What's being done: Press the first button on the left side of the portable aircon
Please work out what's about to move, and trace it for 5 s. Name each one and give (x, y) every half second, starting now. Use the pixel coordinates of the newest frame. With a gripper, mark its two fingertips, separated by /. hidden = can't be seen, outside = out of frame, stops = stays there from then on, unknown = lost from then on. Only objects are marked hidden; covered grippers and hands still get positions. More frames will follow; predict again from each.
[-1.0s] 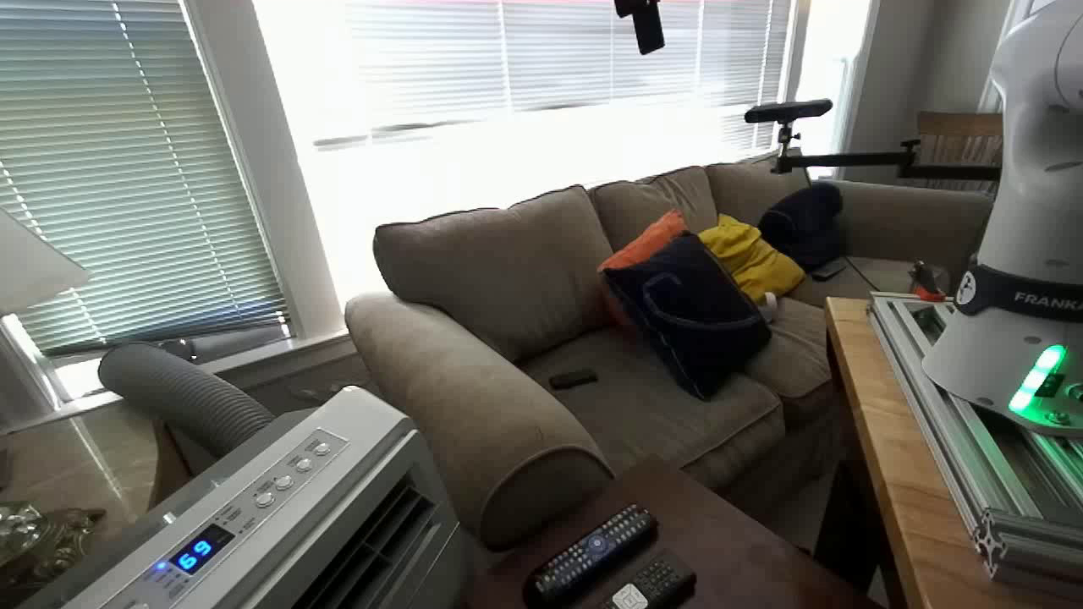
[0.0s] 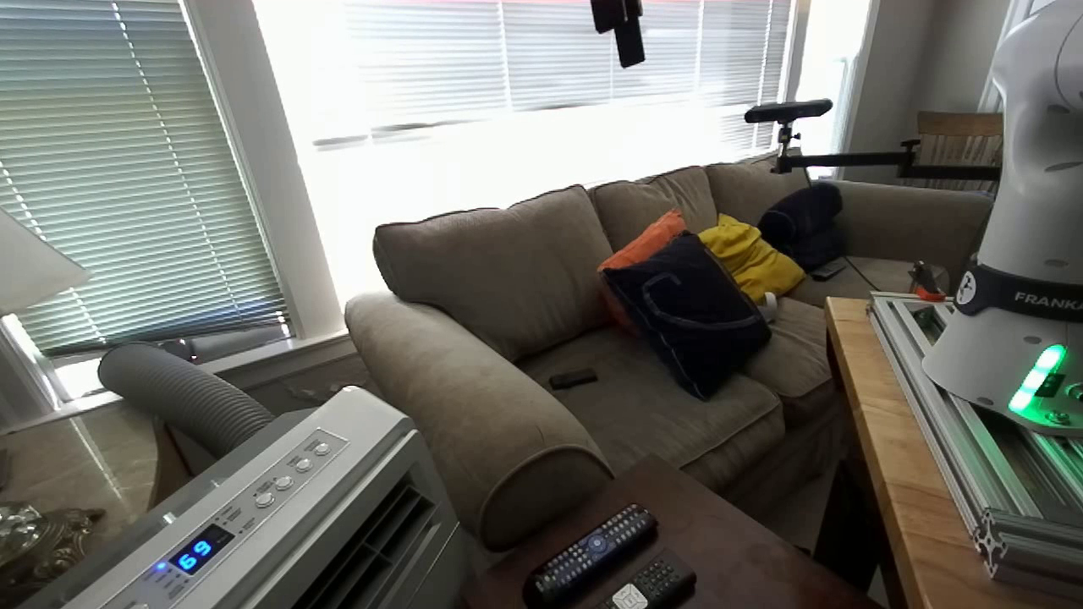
gripper: (632, 64)/(610, 33) (539, 126)/(511, 105) (427, 194)/(394, 187) (323, 293)/(279, 313) (206, 395)/(122, 451) (100, 487)/(25, 546) (61, 579)/(52, 589) outside outside outside outside

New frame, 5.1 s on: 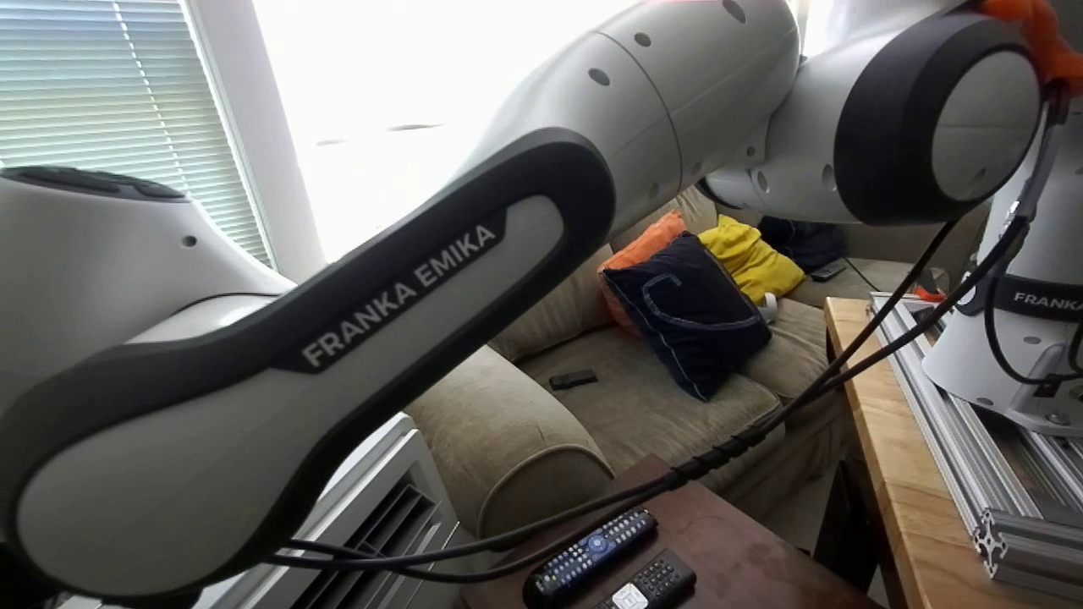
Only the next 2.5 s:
gripper: outside outside outside (23, 310)/(17, 312) (166, 77)/(108, 64) outside

